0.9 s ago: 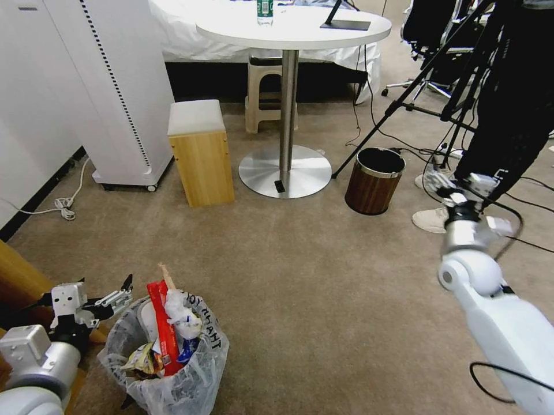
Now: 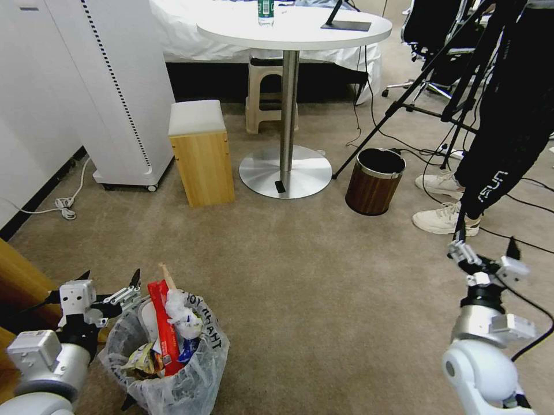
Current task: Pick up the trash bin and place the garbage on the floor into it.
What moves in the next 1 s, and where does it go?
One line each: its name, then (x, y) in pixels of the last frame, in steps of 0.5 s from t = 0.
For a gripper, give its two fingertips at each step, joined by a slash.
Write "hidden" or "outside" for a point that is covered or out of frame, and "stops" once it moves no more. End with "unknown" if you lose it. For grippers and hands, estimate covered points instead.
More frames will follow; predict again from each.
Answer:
robot's left gripper: (91, 276)/(142, 273) (103, 277)/(153, 277) (99, 277)/(149, 276)
robot's right gripper: (508, 241)/(460, 225) (470, 260)/(426, 248) (462, 257)/(418, 246)

